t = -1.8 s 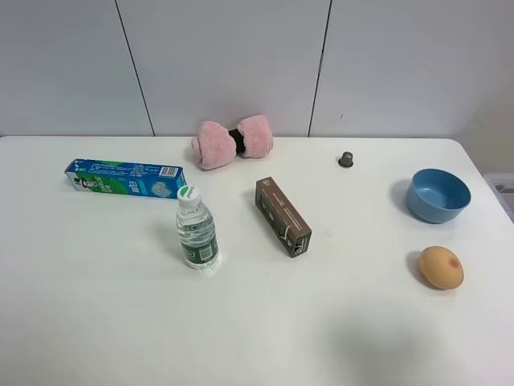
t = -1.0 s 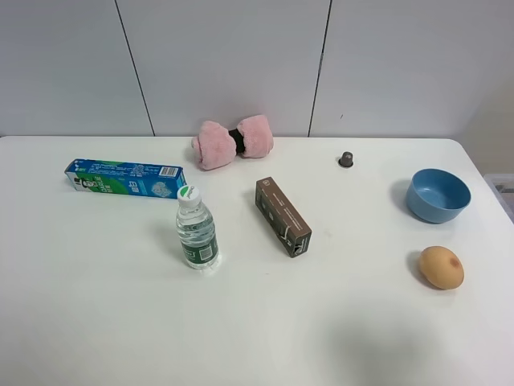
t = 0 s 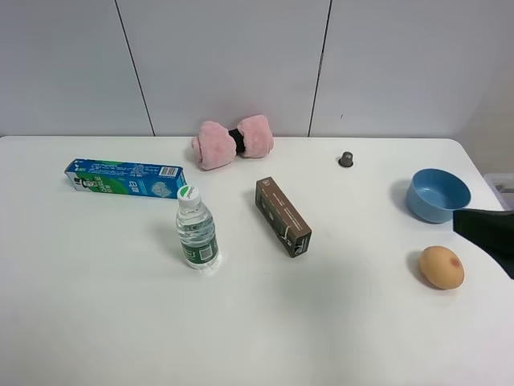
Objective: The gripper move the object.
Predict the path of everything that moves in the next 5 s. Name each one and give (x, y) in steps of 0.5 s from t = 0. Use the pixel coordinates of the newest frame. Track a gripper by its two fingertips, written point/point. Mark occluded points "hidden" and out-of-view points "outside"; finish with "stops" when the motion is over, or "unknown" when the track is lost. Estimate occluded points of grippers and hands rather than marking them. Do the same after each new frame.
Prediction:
black robot gripper: (455, 217)/(512, 165) (370, 224)/(422, 170) (294, 232)/(340, 178) (261, 248)/(309, 198) (247, 259)/(294, 208) (233, 270)/(278, 219) (225, 264)/(271, 212) (216, 256)/(263, 205) (200, 248)/(245, 202) (191, 247)/(235, 202) (184, 247)/(229, 202)

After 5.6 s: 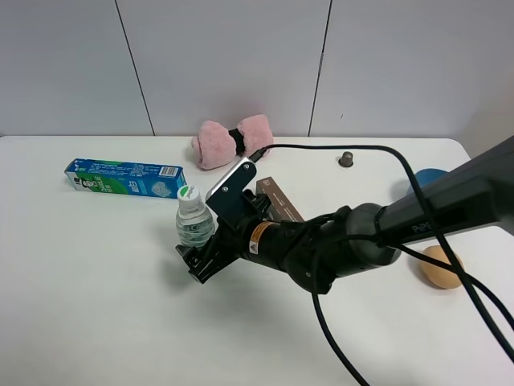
clear water bottle with green label: (197, 229) (197, 229) (197, 229) (197, 229) (197, 229) (196, 228) (200, 216) (204, 203) (252, 179) (307, 154) (349, 136)
black robot gripper: (177, 248)/(220, 203) (172, 240)/(217, 199) (166, 236)/(213, 200) (161, 235)/(211, 202) (166, 246)/(208, 210) (178, 238)/(206, 218) (181, 229)/(210, 209) (185, 219)/(214, 199) (232, 194)/(260, 175) (285, 167)/(312, 149) (328, 148)/(353, 132)

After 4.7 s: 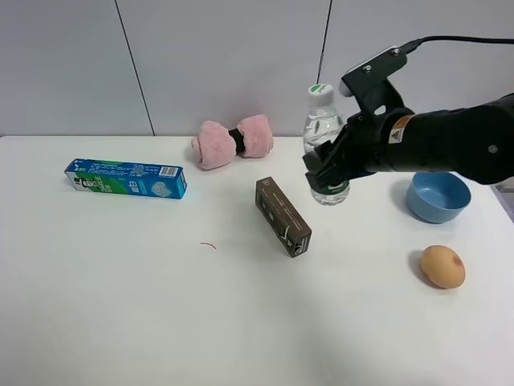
clear water bottle with green label: (326, 146) (361, 131) (340, 145) (324, 161) stops
black robot gripper: (304, 158)/(331, 140) (341, 142)/(365, 128) (322, 153)/(344, 140) (307, 166)/(328, 155) (300, 170)/(329, 155) (295, 172)/(332, 153) (295, 169)/(332, 149) (316, 152)/(352, 135) (388, 142)/(409, 117) (422, 145)/(450, 105) outside

